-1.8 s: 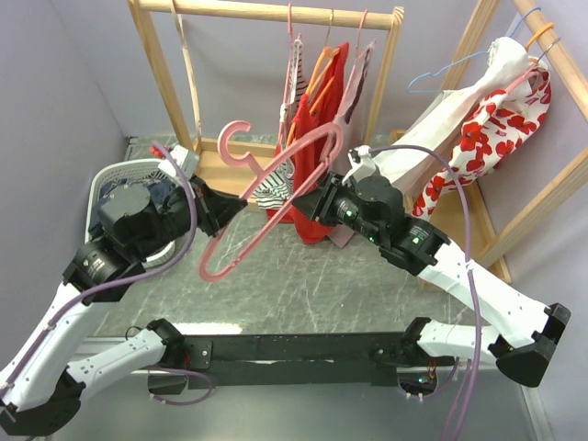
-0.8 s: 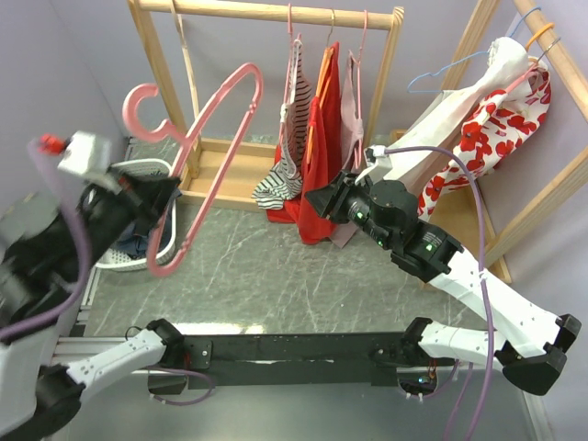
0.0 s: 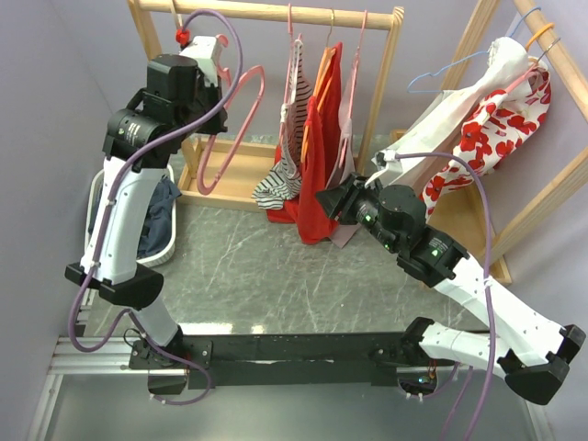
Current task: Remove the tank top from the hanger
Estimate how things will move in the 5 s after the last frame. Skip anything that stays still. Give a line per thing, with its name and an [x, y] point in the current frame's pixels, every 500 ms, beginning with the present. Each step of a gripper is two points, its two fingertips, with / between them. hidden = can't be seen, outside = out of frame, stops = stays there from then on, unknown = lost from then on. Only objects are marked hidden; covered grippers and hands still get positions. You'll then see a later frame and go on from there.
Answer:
thick pink plastic hanger: [230, 119] [223, 91] [228, 70] [233, 59] [235, 57] [229, 63] [218, 75] stops
robot's left gripper: [224, 115]/[224, 115] [215, 88]/[215, 88] [223, 72]/[223, 72] [226, 70]/[226, 70] [224, 67]/[225, 67] [219, 85]/[229, 85] [186, 80]/[222, 82] [194, 96]/[227, 102] [263, 120]/[288, 124] [272, 110]/[299, 112] [290, 111]/[293, 111]

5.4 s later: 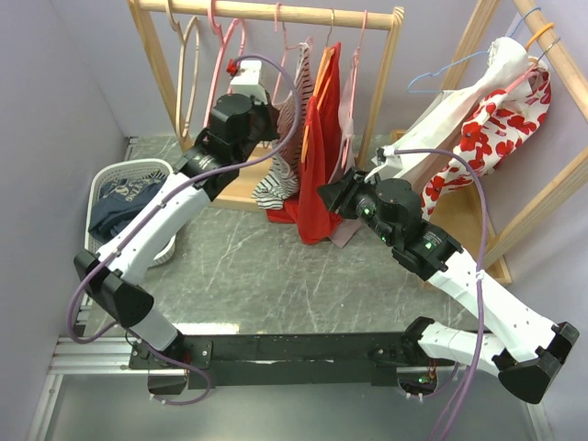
thin pink wire hanger: [283, 85] [267, 83] [267, 60] [259, 89] [243, 119] [208, 136] [207, 156] [231, 184] [241, 196] [246, 201] [246, 199]
black and white striped tank top: [284, 145] [277, 145] [278, 129] [274, 148] [259, 168] [231, 182] [218, 214] [220, 248] [229, 256] [231, 260] [236, 256]
robot's left gripper: [277, 112]/[277, 112] [258, 111]/[258, 111] [260, 83]/[260, 83] [258, 116]/[258, 116] [225, 144]/[225, 144] [186, 176]/[186, 176] [152, 190]/[152, 191] [206, 217]/[206, 217] [207, 235]/[207, 235] [213, 240]/[213, 240] [213, 236]/[213, 236]
robot's right gripper: [319, 187]/[331, 189] [321, 186]/[334, 188] [324, 186]/[337, 188] [324, 186]/[337, 188] [322, 184]/[339, 185] [316, 178]/[333, 178] [309, 181]/[326, 179] [300, 186]/[318, 182] [287, 193]/[306, 192] [288, 190]/[307, 190] [297, 186]/[312, 187]

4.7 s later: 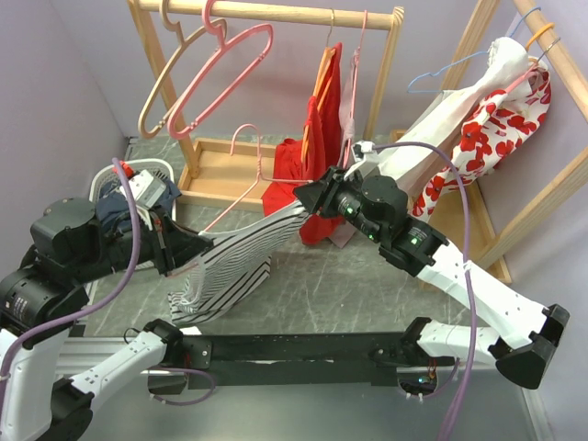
thin pink wire hanger: [247, 202] [245, 198] [244, 193] [240, 206] [233, 212] [231, 213] [235, 213] [236, 214] [239, 219] [241, 215] [240, 213]
black and white striped tank top: [231, 262] [239, 252] [241, 249] [246, 248] [246, 249] [245, 250] [248, 248] [247, 249] [250, 250] stops
robot's left gripper: [213, 240]/[213, 240] [213, 234]/[214, 234] [209, 229]/[209, 229] [208, 240]/[208, 240] [191, 252]/[191, 252] [190, 251]/[190, 251] [194, 253]/[194, 253] stops
robot's right gripper: [294, 189]/[304, 189] [300, 186]/[312, 187] [307, 188]/[307, 188] [334, 183]/[334, 183] [324, 187]/[324, 187] [323, 195]/[323, 195] [336, 187]/[336, 187] [318, 194]/[318, 194] [326, 196]/[326, 196] [335, 178]/[335, 178] [337, 180]/[337, 180]

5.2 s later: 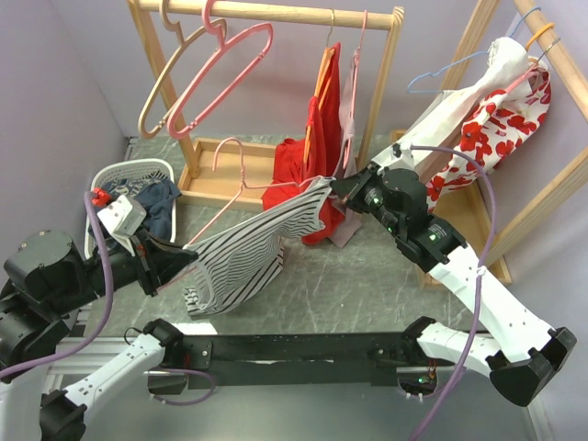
thin pink wire hanger: [239, 213] [234, 211] [244, 209] [261, 223] [278, 239] [289, 245] [296, 244] [308, 238] [309, 232] [310, 224] [310, 218]
black and white striped tank top: [252, 247] [244, 255] [238, 268] [235, 275] [236, 278] [238, 279] [237, 279] [239, 277] [240, 272] [241, 267] [241, 263]
robot's left gripper: [195, 253]/[196, 253] [192, 252]/[192, 253] [206, 245]/[206, 245] [217, 250]/[217, 250] [228, 261]/[228, 261] [235, 265]/[235, 265] [230, 245]/[234, 251] [214, 226]/[239, 240] [199, 221]/[231, 234] [219, 231]/[246, 245] [224, 220]/[250, 225]
robot's right gripper: [336, 182]/[336, 182] [325, 198]/[325, 198] [303, 229]/[307, 229] [324, 211]/[351, 203] [301, 237]/[320, 210] [296, 240]/[298, 234] [301, 233]/[301, 232] [307, 225]/[307, 225] [313, 216]/[313, 216] [321, 207]/[321, 207] [318, 204]/[318, 204]

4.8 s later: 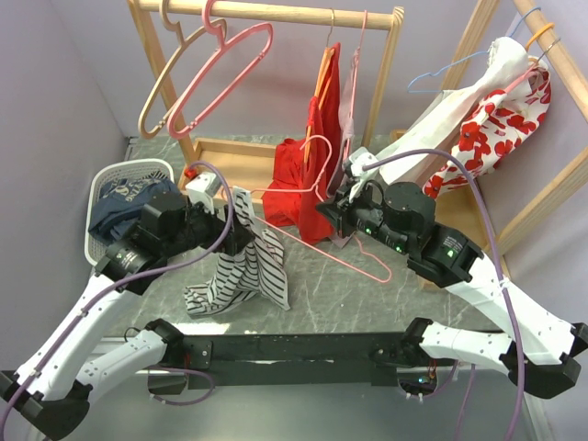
thin pink wire hanger: [310, 218] [310, 217] [310, 216] [319, 213] [328, 205] [330, 203] [331, 203] [333, 201] [329, 195] [321, 196] [314, 198]
black and white striped tank top: [242, 264] [239, 261] [232, 255] [230, 258] [231, 268] [232, 271] [234, 272] [236, 269] [209, 215] [158, 204] [142, 223]
robot's left gripper: [230, 227]/[253, 235] [238, 217]/[239, 217] [210, 204]/[210, 204] [207, 217]/[207, 217] [217, 250]/[236, 250] [230, 267]/[259, 270] [233, 268]/[263, 273] [247, 267]/[248, 268] [215, 198]/[216, 197] [128, 190]/[129, 190] [118, 211]/[126, 207]
robot's right gripper: [317, 204]/[317, 204] [318, 203]/[318, 203] [320, 201]/[320, 201] [330, 198]/[330, 198] [341, 190]/[341, 190] [344, 189]/[344, 189] [345, 189]/[345, 189] [349, 188]/[349, 188] [348, 184]/[348, 184] [340, 185]/[340, 185] [334, 186]/[334, 186]

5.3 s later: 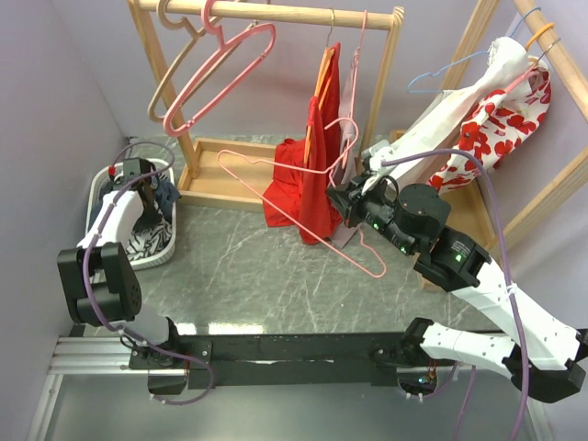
thin pink wire hanger: [309, 199] [306, 197] [296, 188] [281, 173] [261, 151] [268, 129] [275, 112] [279, 99] [274, 97] [274, 103] [269, 116]
black and white striped tank top: [142, 233] [142, 233] [141, 231] [141, 230] [141, 232] [141, 232] [141, 232] [141, 232] [141, 232] [140, 228] [136, 221]
beige plastic hanger: [196, 55] [169, 72] [174, 71] [178, 69] [182, 65] [181, 68] [182, 70] [183, 72] [184, 73] stops
robot's left gripper: [138, 233]/[148, 228] [114, 221]/[144, 203] [93, 210]/[127, 187] [102, 206]/[135, 186] [109, 201]/[144, 185] [140, 194]/[170, 185] [149, 188]/[177, 181] [154, 187]/[180, 181] [179, 185]/[204, 187] [226, 184]/[252, 187] [241, 171]/[269, 170]
robot's right gripper: [328, 187]/[328, 187] [327, 187]/[327, 187] [318, 184]/[318, 184] [280, 162]/[280, 162] [275, 144]/[275, 144] [279, 112]/[279, 112] [284, 98]/[284, 98] [289, 84]/[289, 84] [285, 87]/[285, 87] [293, 93]/[293, 93] [285, 109]/[285, 109]

